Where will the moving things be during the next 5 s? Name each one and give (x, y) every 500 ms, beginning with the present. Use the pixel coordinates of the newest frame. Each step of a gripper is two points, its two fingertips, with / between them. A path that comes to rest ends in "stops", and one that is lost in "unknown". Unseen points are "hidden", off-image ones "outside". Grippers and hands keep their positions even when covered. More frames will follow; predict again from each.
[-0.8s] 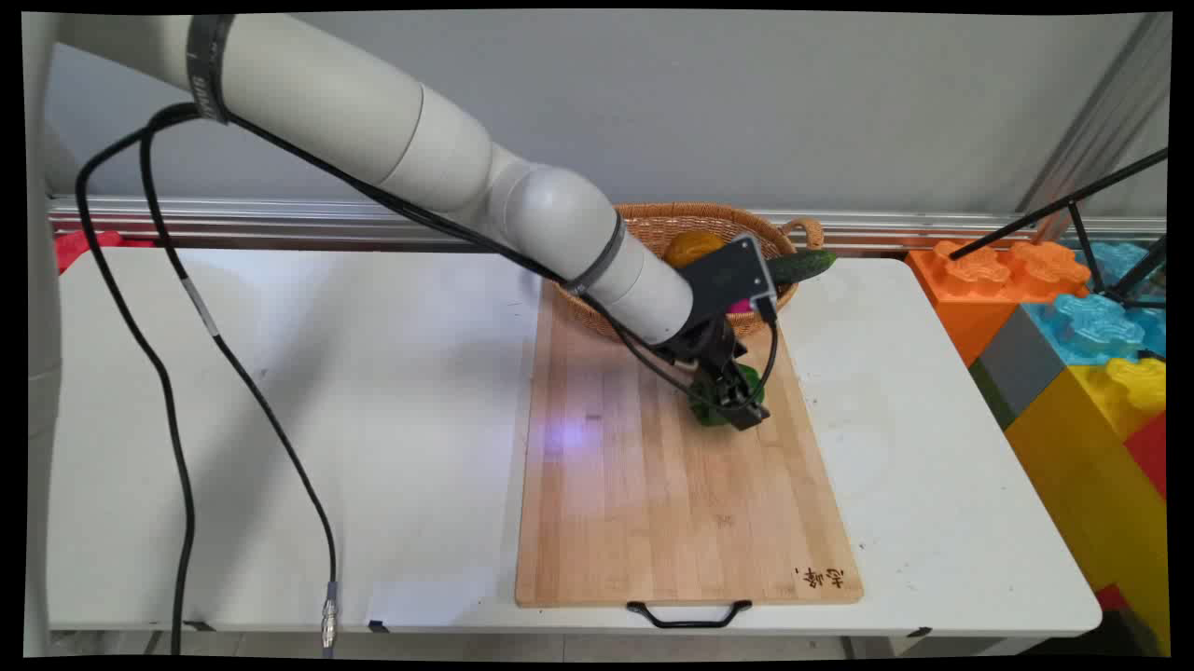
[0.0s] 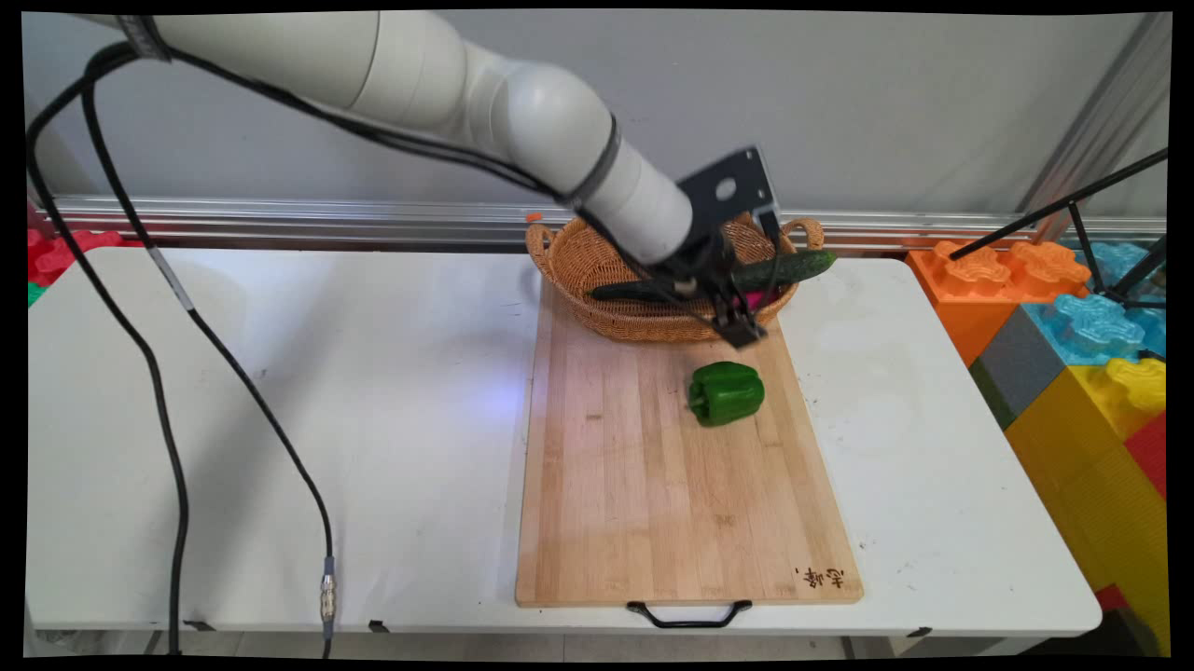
dark green cucumber: (718, 281) (718, 281) (718, 281) (718, 281) (719, 276) (726, 269) (740, 262) (753, 256) (745, 306) (725, 385) (706, 465)
robot gripper: (746, 341)/(720, 298) (714, 294)/(699, 260) (695, 292)/(687, 263) (699, 298)/(692, 274) (701, 290)/(697, 270) (706, 281)/(702, 262) (716, 275)/(711, 256) (726, 270)/(721, 250) (713, 321)/(710, 298) (687, 399)/(689, 373) (662, 478)/(669, 448)

